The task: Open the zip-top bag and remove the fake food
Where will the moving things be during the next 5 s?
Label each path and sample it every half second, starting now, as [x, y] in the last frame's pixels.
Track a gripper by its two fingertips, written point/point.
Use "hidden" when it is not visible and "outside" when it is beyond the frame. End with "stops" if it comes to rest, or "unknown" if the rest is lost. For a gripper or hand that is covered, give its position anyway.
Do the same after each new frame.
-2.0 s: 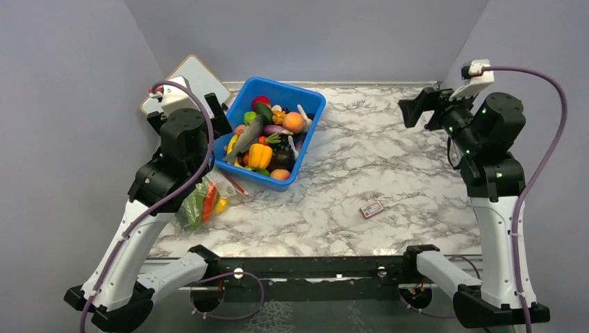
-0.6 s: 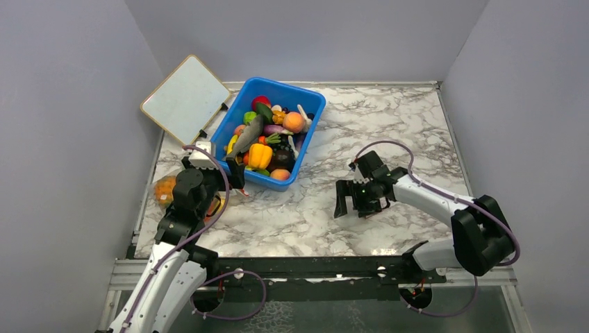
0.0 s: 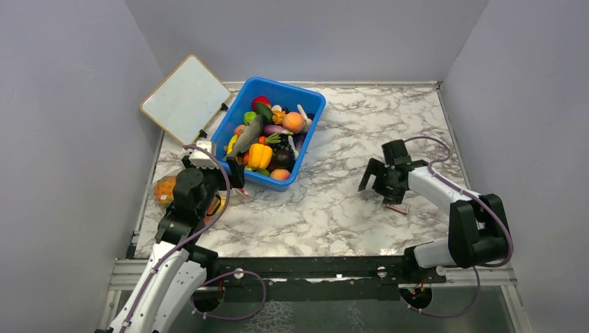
blue bin of toy food: [271, 133] [271, 133] [271, 133] [269, 133] [268, 133] [283, 137] [309, 144] [314, 145] [319, 145] [349, 138] [362, 132]
small red and white box: [398, 206] [422, 212] stops
robot's left gripper: [214, 161]/[242, 163] [215, 161]/[243, 162] [225, 162]/[251, 164] [277, 143]/[299, 150] [301, 152]/[323, 159] [329, 153]/[347, 160] [350, 155]/[370, 168] [257, 141]/[282, 142] [276, 159]/[297, 156] [318, 159]/[338, 158] [319, 161]/[340, 163]
robot's right gripper: [361, 189]/[385, 201] [375, 185]/[397, 199] [391, 191]/[413, 208] [388, 166]/[410, 181] [373, 173]/[392, 184] [371, 178]/[391, 190] [372, 179]/[392, 190] [363, 164]/[380, 171] [368, 168]/[388, 178] [389, 162]/[414, 176] [374, 155]/[395, 159]

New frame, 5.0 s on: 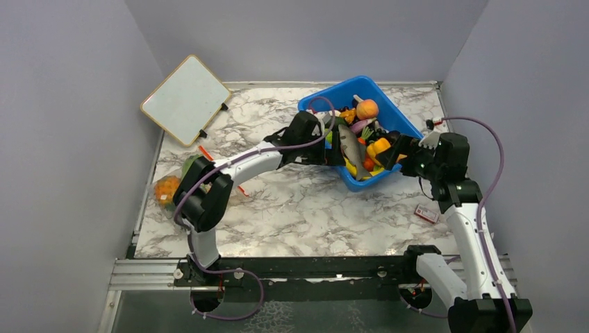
blue bin of toy food: [362, 132] [362, 132] [367, 135] [368, 136] [368, 136] [368, 136] [368, 136] [369, 136] [374, 133] stops
clear zip-top bag of fake food: [196, 190] [196, 190] [196, 190] [196, 190] [196, 190] [196, 190] [196, 190] [196, 190] [196, 190] [211, 188] [263, 192]
robot's left gripper: [323, 161]/[344, 162] [251, 151]/[276, 148] [226, 174]/[252, 168] [219, 185]/[244, 175] [227, 202]/[246, 187] [227, 203]/[243, 188] [228, 197]/[244, 183] [228, 196]/[244, 183] [233, 193]/[238, 189] [242, 192]/[242, 192] [307, 196]/[307, 196]
robot's right gripper: [377, 155]/[399, 160] [362, 152]/[387, 155] [390, 152]/[419, 160] [385, 143]/[412, 150] [365, 152]/[384, 154] [334, 158]/[358, 152] [351, 151]/[377, 145] [328, 147]/[349, 142] [339, 154]/[363, 150] [341, 152]/[367, 148] [330, 181]/[348, 179]

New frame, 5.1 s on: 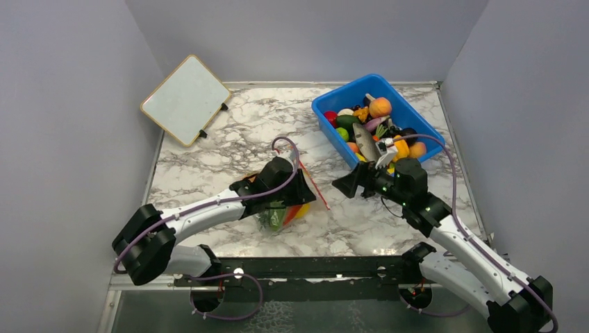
clear zip-top bag of fake food: [282, 193] [282, 191] [282, 191] [282, 191] [281, 192] [278, 193] [274, 193] [272, 195] [270, 195] [285, 196] [297, 192]
robot's left gripper: [309, 198]/[315, 197] [274, 166]/[294, 164] [262, 153]/[283, 151] [281, 159]/[296, 157] [289, 160]/[294, 160] [287, 159]/[287, 159] [279, 163]/[279, 163] [277, 164]/[277, 164] [272, 166]/[273, 166] [247, 155]/[269, 161] [258, 135]/[277, 154]
robot's right gripper: [333, 182]/[350, 178] [327, 204]/[340, 205] [321, 207]/[333, 215] [322, 201]/[332, 212] [322, 205]/[334, 214] [323, 205]/[338, 213] [319, 194]/[331, 185] [306, 200]/[311, 193] [306, 199]/[306, 197] [304, 187]/[305, 186] [309, 183]/[309, 182]

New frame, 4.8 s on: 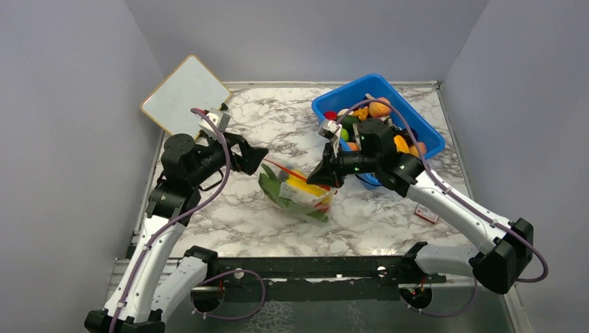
clear zip-top bag of fake food: [296, 191] [298, 193] [299, 194] [298, 191] [294, 194] [289, 203] [288, 207] [289, 211] stops
robot's left gripper: [244, 136]/[267, 148] [285, 148]/[293, 173] [302, 163]/[303, 181] [300, 175]/[300, 175] [291, 179]/[291, 179] [287, 184]/[287, 184] [287, 190]/[287, 190] [288, 196]/[288, 196] stops
robot's right gripper: [307, 181]/[307, 180] [310, 183]/[310, 182] [313, 184]/[313, 183] [316, 181]/[317, 177] [325, 175]/[341, 156] [334, 180]/[346, 161] [333, 203]/[342, 180] [329, 210]/[332, 184] [321, 210]/[321, 187] [323, 199]/[323, 194] [324, 201]/[325, 191]

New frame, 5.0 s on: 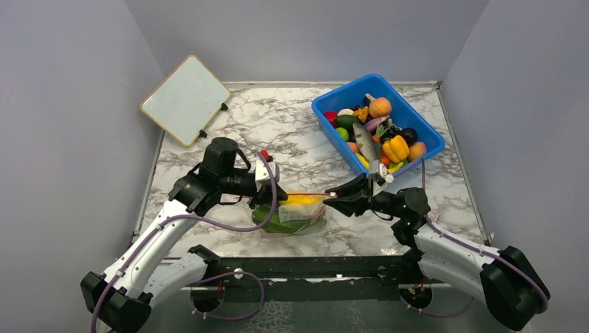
robot's left gripper: [289, 197]/[289, 197] [289, 197]/[289, 197] [290, 189]/[290, 199] [325, 181]/[323, 201] [338, 189]/[337, 199] [337, 193]/[337, 194] [330, 195]/[330, 197] [330, 195]/[330, 197] [330, 195]/[330, 197] [330, 194]/[330, 196] [319, 194]/[320, 196]

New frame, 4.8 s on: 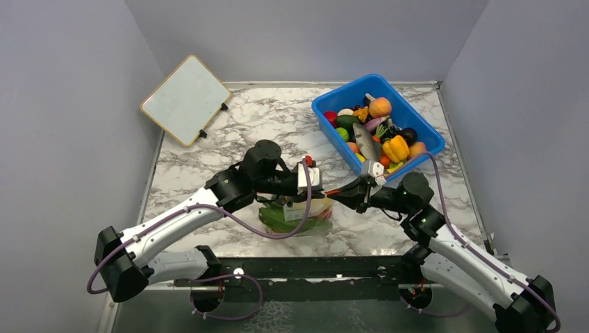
clear zip-top bag of fake food: [294, 213] [296, 213] [298, 212] [298, 212] [298, 212] [300, 212] [310, 209] [322, 203] [331, 199] [327, 204] [323, 207]
robot's left gripper: [325, 193]/[325, 194] [311, 195]/[311, 197] [307, 199]/[307, 200] [308, 198]/[308, 199] [309, 198]/[309, 199] [310, 196]/[310, 197] [308, 192]/[308, 194] [301, 190]/[302, 191] [297, 176]/[306, 200] [310, 154]/[325, 177] [315, 170]/[322, 179]
robot's right gripper: [328, 193]/[329, 191] [332, 190]/[332, 189] [329, 196]/[333, 182] [325, 201]/[324, 182] [316, 206]/[315, 194] [320, 192]/[320, 191] [337, 180]/[338, 178] [357, 168]/[358, 167] [354, 172]/[355, 171] [342, 183]/[343, 181] [343, 183]/[344, 182]

